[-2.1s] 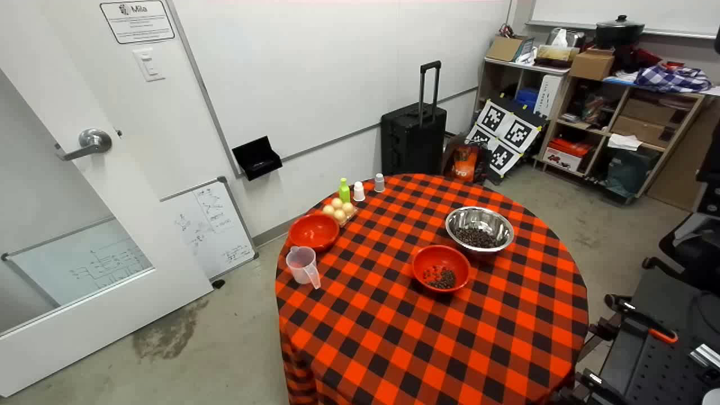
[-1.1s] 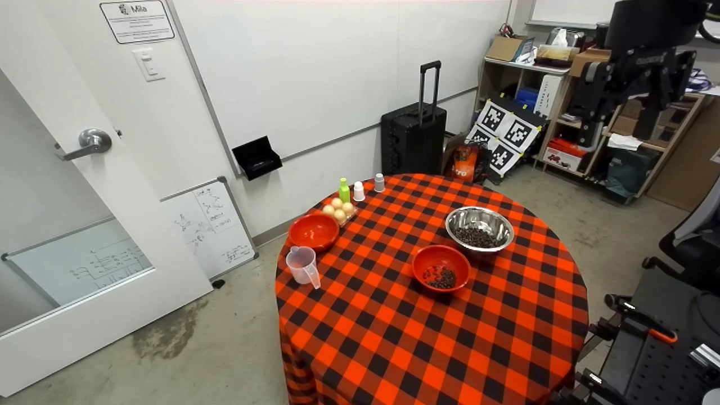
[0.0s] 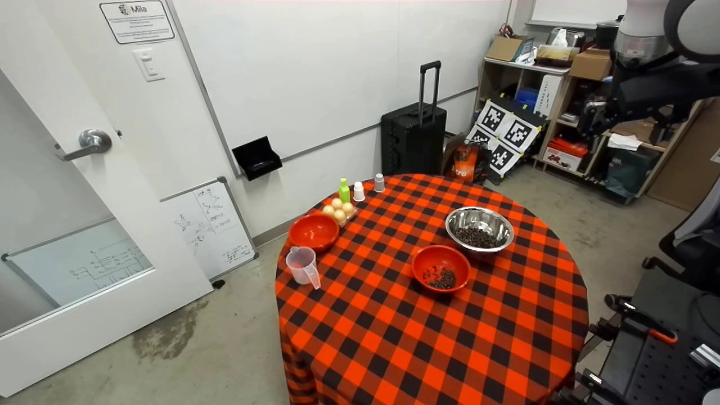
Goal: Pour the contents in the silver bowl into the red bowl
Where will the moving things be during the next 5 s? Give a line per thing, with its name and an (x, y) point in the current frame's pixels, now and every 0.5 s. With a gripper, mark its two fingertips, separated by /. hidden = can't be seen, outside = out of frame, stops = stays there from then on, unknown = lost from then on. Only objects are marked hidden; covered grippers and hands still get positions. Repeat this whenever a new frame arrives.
gripper: (651, 140)/(594, 148) (643, 141)/(587, 149) (591, 144)/(547, 152) (559, 154)/(525, 162) (529, 170)/(501, 175) (522, 181)/(497, 186) (512, 193)/(489, 199) (509, 203)/(487, 209) (509, 213)/(487, 219) (507, 217)/(489, 222) (503, 220)/(495, 222)

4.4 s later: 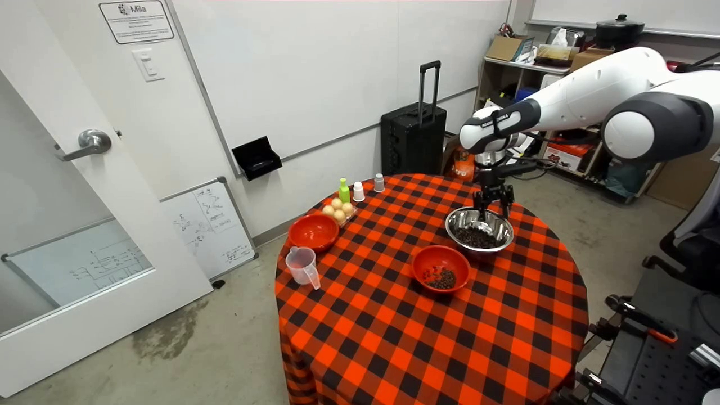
silver bowl: (479, 231) (478, 231) (478, 231) (477, 231) (472, 228) (468, 216) (464, 206) (460, 199) (458, 195) (460, 196) (470, 207)
dark coffee beans: (476, 237) (475, 238) (474, 238) (473, 238) (470, 234) (466, 223) (462, 213) (458, 206) (457, 203) (460, 205) (470, 218)
gripper: (508, 217)/(488, 222) (503, 219)/(495, 222) (505, 219)/(489, 223) (502, 222)/(490, 225) (497, 222)/(494, 223) (494, 210)/(492, 211) (491, 200)/(489, 200) (481, 190)/(480, 190) (475, 178)/(474, 178) (485, 181)/(483, 182) (499, 195)/(498, 197)

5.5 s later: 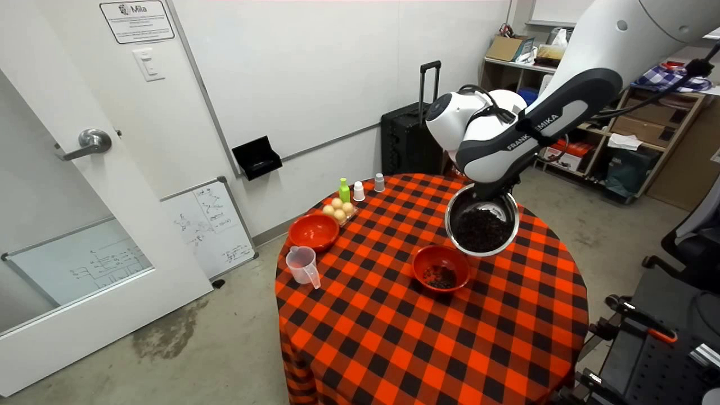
silver bowl: (481, 219) (474, 216) (464, 218) stops
dark coffee beans: (480, 231) (472, 227) (463, 230) (459, 231) (459, 232) (458, 234) (456, 238) (452, 249) (444, 265) (441, 272) (441, 272)
gripper: (508, 198)/(506, 199) (500, 193)/(498, 195) (488, 195)/(487, 196) (484, 192)/(482, 194) (484, 193)/(482, 195) (484, 194)/(483, 196) (485, 194)/(483, 196) (486, 193)/(484, 194) (487, 192)/(485, 194) stops

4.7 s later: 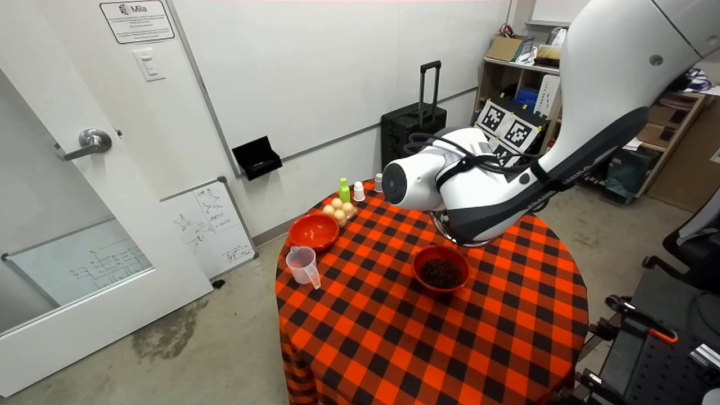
gripper: (490, 191)/(488, 192) (491, 192)/(489, 194) (486, 191)/(484, 193) (481, 188)/(479, 189) (482, 183)/(480, 185) (487, 178)/(485, 180) (490, 175)/(487, 176) (494, 167)/(492, 168) (495, 174)/(493, 175) (494, 180)/(492, 182) (489, 169)/(487, 171)

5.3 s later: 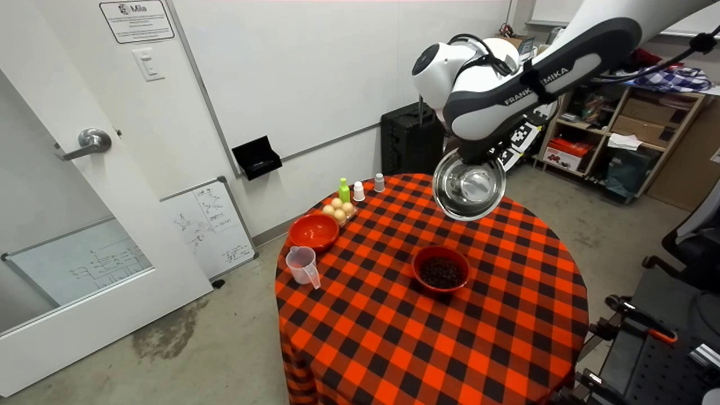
silver bowl: (469, 185) (474, 188) (462, 197) (459, 197) (455, 203) stops
gripper: (498, 163)/(496, 164) (508, 176)/(506, 176) (491, 195)/(489, 195) (491, 196)/(489, 196) (485, 204)/(483, 204) (482, 213)/(480, 213) (485, 212)/(477, 211) (492, 207)/(471, 204) (505, 185)/(479, 188) (495, 170)/(471, 174) (505, 165)/(482, 171)

